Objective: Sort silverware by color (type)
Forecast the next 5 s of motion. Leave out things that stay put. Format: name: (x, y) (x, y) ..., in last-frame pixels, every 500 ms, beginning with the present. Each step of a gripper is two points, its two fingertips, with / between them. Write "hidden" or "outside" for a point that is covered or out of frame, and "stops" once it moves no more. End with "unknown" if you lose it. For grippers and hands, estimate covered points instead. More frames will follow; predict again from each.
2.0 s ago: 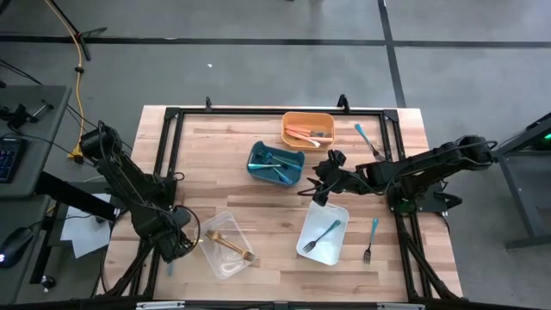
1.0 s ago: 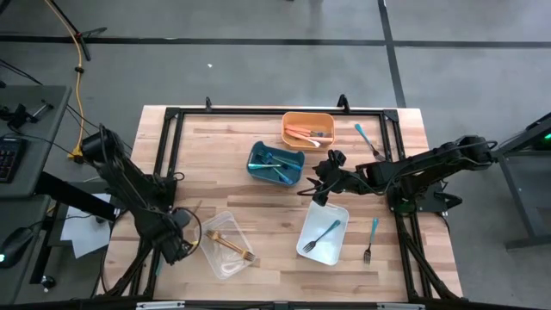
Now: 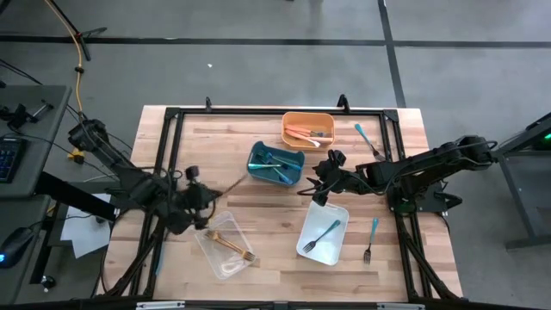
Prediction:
wooden utensil: (230, 189) (235, 185) (236, 178) (235, 197) (235, 242) stops
robot's left gripper: (220, 192)/(220, 192) (236, 185)/(236, 185) (240, 182)/(240, 182) (238, 201)/(238, 201) (223, 233)/(223, 233) (213, 236)/(212, 237) (212, 234)/(210, 239) (178, 222)/(181, 226) (167, 226)/(169, 227) (165, 224)/(169, 227) (168, 227)/(174, 231)
robot's right gripper: (307, 178)/(312, 169) (299, 175)/(303, 165) (284, 182)/(286, 170) (284, 179)/(287, 168) (285, 180)/(287, 169) (285, 180)/(288, 169) (285, 180)/(288, 169) (286, 181)/(288, 170) (286, 176)/(289, 165) stops

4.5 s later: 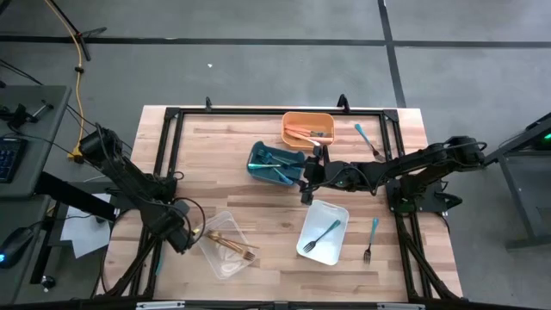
teal-handled fork: (164, 252) (164, 252) (165, 252) (165, 247) (197, 213) (238, 183) (247, 171) (258, 171) (263, 172) (269, 173) (298, 175)
robot's left gripper: (165, 224)/(169, 227) (168, 227)/(174, 231) (170, 229)/(173, 231) (171, 237)/(172, 238) (202, 219)/(202, 219) (246, 190)/(246, 190) (250, 170)/(250, 170) (263, 172)/(263, 172) (268, 172)/(268, 172) (268, 170)/(268, 172) (258, 166)/(259, 173)
robot's right gripper: (287, 176)/(290, 166) (287, 176)/(290, 166) (287, 177)/(290, 166) (287, 176)/(290, 166) (287, 176)/(290, 166) (286, 178)/(289, 167) (281, 174)/(284, 164) (265, 179)/(267, 169) (263, 180)/(265, 170) (266, 176)/(266, 176) (291, 170)/(291, 170)

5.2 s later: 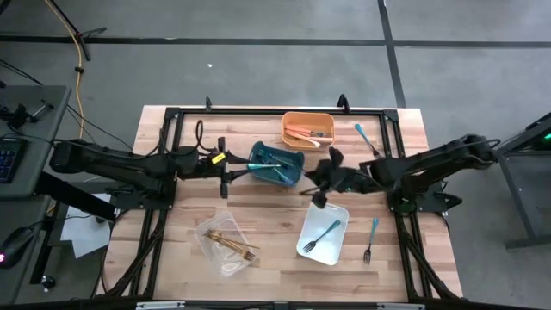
teal-handled fork: (309, 177) (316, 202) (324, 232) (324, 236) (322, 237) stops
robot's right gripper: (305, 173)/(305, 173) (315, 208)/(315, 208) (327, 221)/(327, 221) (330, 230)/(330, 230) (329, 232)/(328, 230) (315, 218)/(315, 213) (318, 178)/(319, 172) (342, 173)/(349, 164) (357, 151)/(367, 148) (362, 136)/(372, 136) (361, 142)/(371, 142)

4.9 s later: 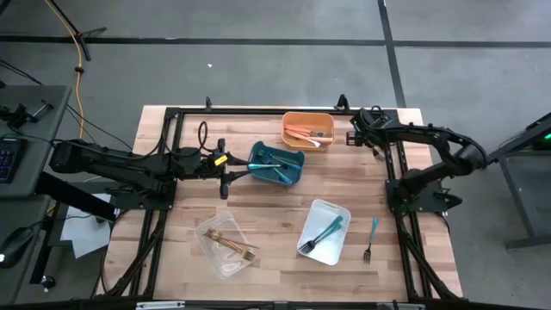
blue-handled fork: (369, 143) (369, 143) (368, 143) (361, 145) (366, 147) (368, 148) (368, 148) (367, 149) (365, 150) (363, 152) (362, 154)
robot's right gripper: (362, 140)/(372, 140) (357, 144)/(366, 144) (355, 147)/(363, 147) (358, 147)/(359, 147) (362, 150)/(362, 150) (351, 139)/(351, 139) (363, 146)/(366, 145) (363, 154)/(372, 152) (358, 163)/(363, 163) (360, 162)/(361, 162) (361, 155)/(361, 155)

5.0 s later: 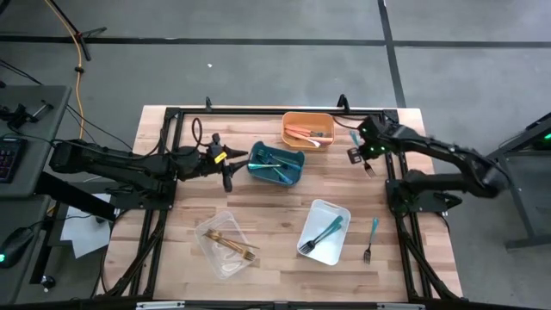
blue-handled fork: (362, 154) (338, 151) (296, 156) (291, 176) (290, 195) (301, 212) (312, 229) (319, 231) stops
robot's right gripper: (361, 155)/(361, 155) (345, 141)/(345, 141) (298, 156)/(298, 156) (286, 166)/(286, 166) (290, 198)/(290, 198) (319, 236)/(319, 235) (323, 237)/(323, 237) (323, 237)/(321, 233) (333, 233)/(331, 224) (369, 224)/(374, 216) (373, 237)/(381, 234)

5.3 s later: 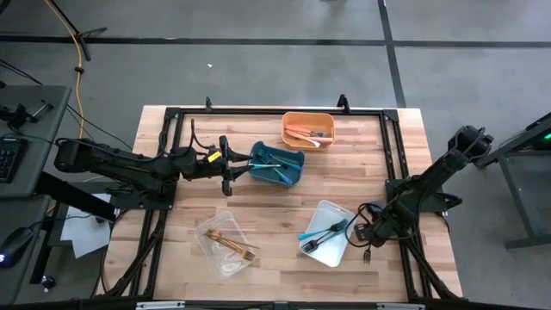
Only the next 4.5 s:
blue-handled fork: (371, 240) (371, 240) (370, 240) (373, 239) (373, 239) (373, 239) (373, 239) (373, 238) (375, 228) (366, 205)
robot's right gripper: (370, 237)/(378, 236) (368, 233)/(376, 232) (368, 236)/(375, 235) (371, 233)/(372, 232) (370, 234)/(376, 232) (369, 242)/(375, 239) (370, 242)/(375, 240) (371, 241)/(371, 241) (379, 236)/(379, 236) (364, 205)/(364, 205)

